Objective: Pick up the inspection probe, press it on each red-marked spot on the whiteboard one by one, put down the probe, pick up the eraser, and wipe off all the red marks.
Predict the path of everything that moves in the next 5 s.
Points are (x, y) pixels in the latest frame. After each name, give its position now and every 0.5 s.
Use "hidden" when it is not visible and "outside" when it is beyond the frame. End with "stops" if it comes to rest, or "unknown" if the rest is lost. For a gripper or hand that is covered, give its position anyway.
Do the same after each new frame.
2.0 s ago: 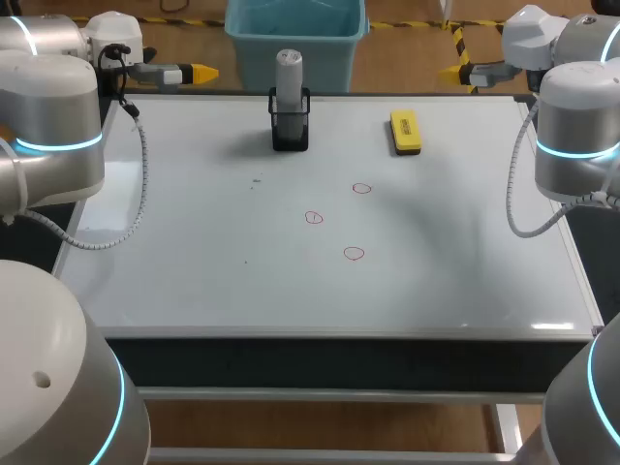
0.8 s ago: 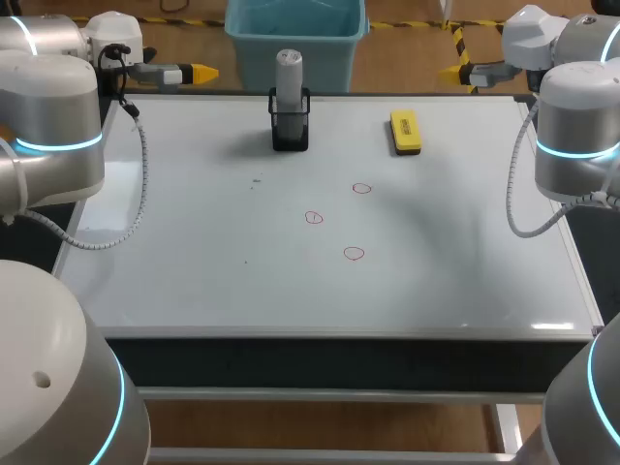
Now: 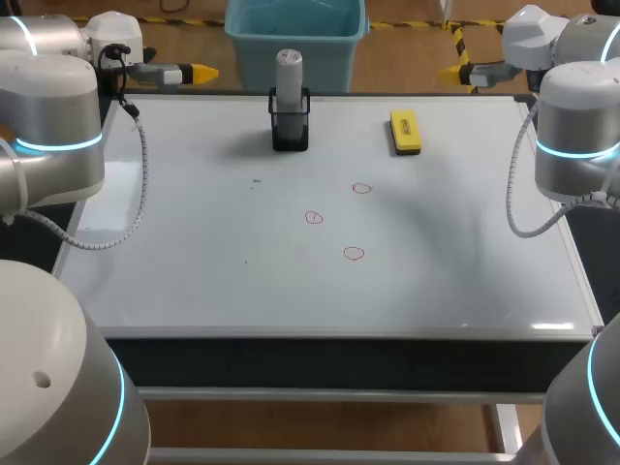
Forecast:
robot's left gripper: (182, 61) (182, 61) (182, 61) (193, 64) (218, 73) (247, 70) (272, 69) (293, 71) (302, 70) stops

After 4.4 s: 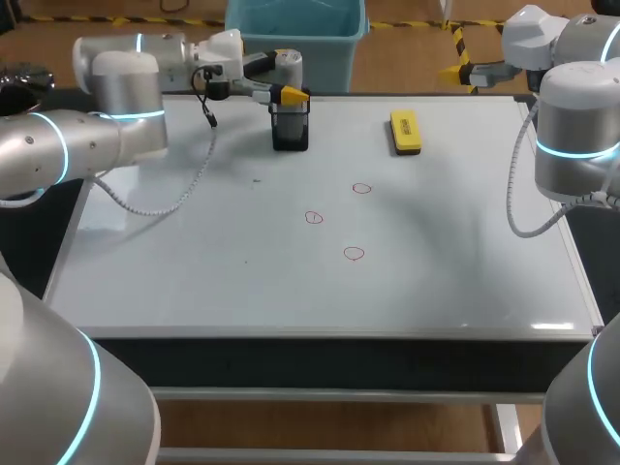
grey cylindrical inspection probe: (290, 98) (289, 88) (288, 79) (287, 70) (256, 70) (225, 70) (194, 70) (176, 101) (170, 109) stops
robot's left gripper: (302, 73) (303, 73) (302, 68) (300, 47) (294, 16) (258, 10) (206, 45) (185, 79) (180, 84) stops
robot's right gripper: (469, 52) (469, 52) (469, 52) (469, 52) (469, 52) (469, 52) (469, 52) (469, 52) (469, 52) (475, 71) (468, 77)

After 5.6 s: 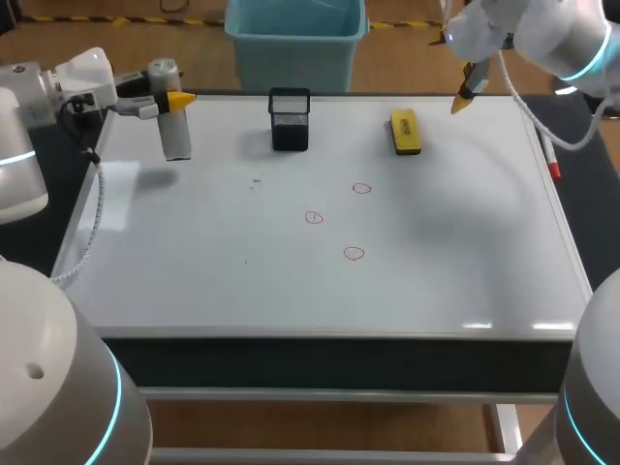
yellow whiteboard eraser: (406, 132) (406, 132) (406, 132) (406, 132) (406, 132) (406, 132) (406, 132) (418, 129) (437, 124) (463, 139) (489, 153)
robot's right gripper: (442, 78) (439, 76) (424, 91) (411, 103) (409, 121) (407, 129) (406, 130) (408, 122) (437, 121) (479, 142) (502, 156)

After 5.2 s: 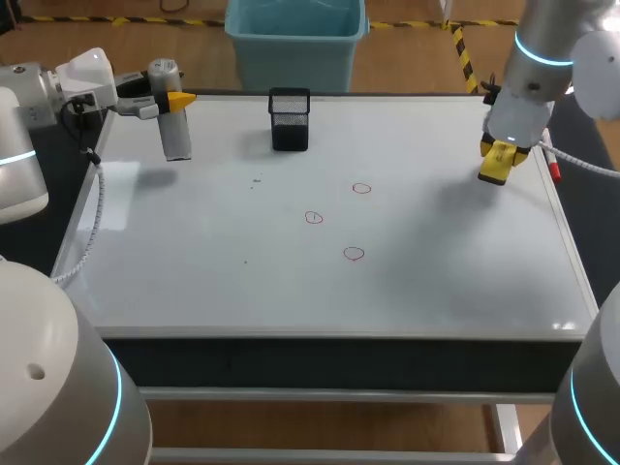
grey cylindrical inspection probe: (170, 109) (186, 114) (202, 118) (234, 132) (285, 158) (308, 171) (311, 174) (313, 177) (314, 178) (314, 177) (284, 141)
robot's left gripper: (180, 84) (180, 84) (192, 84) (253, 111) (301, 137) (325, 150) (329, 154) (330, 160) (330, 160) (330, 159) (299, 121)

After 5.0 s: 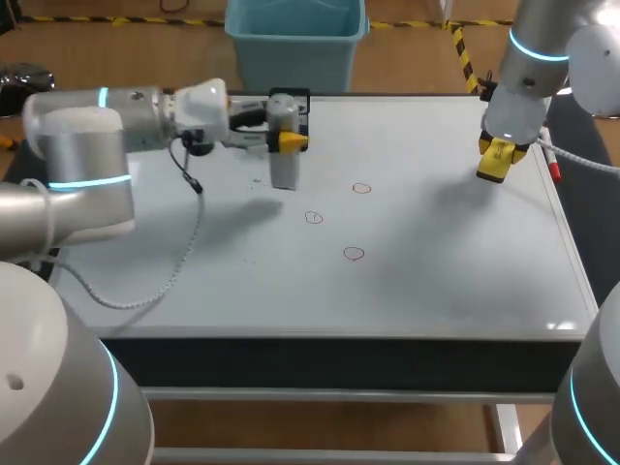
grey cylindrical inspection probe: (284, 141) (217, 131) (172, 136) (160, 138) stops
yellow whiteboard eraser: (498, 158) (498, 158) (498, 158) (498, 158) (474, 165) (413, 181) (348, 198) (313, 204) (310, 210) (315, 211) (332, 210)
robot's left gripper: (299, 121) (231, 106) (179, 115) (170, 115) stops
robot's right gripper: (501, 155) (501, 155) (501, 155) (501, 155) (484, 158) (407, 178) (349, 194) (315, 201) (307, 208) (315, 210) (335, 209)

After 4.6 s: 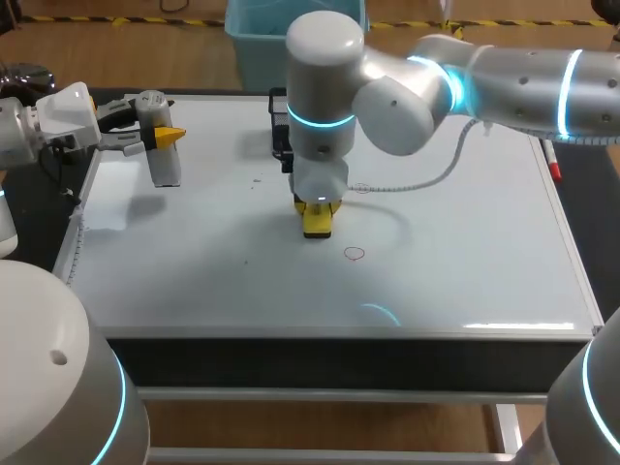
grey cylindrical inspection probe: (159, 139) (159, 139) (159, 139) (159, 139) (159, 139) (159, 139) (160, 140) (182, 148) (242, 154) (303, 150) (345, 148)
yellow whiteboard eraser: (318, 211) (335, 209) (380, 183) (424, 156) (453, 148) (478, 144) (498, 141) stops
robot's left gripper: (169, 115) (169, 115) (169, 115) (169, 115) (169, 115) (169, 115) (169, 115) (186, 123) (259, 140) (324, 126) (365, 126)
robot's right gripper: (318, 210) (337, 208) (357, 180) (421, 154) (481, 141) (498, 142) stops

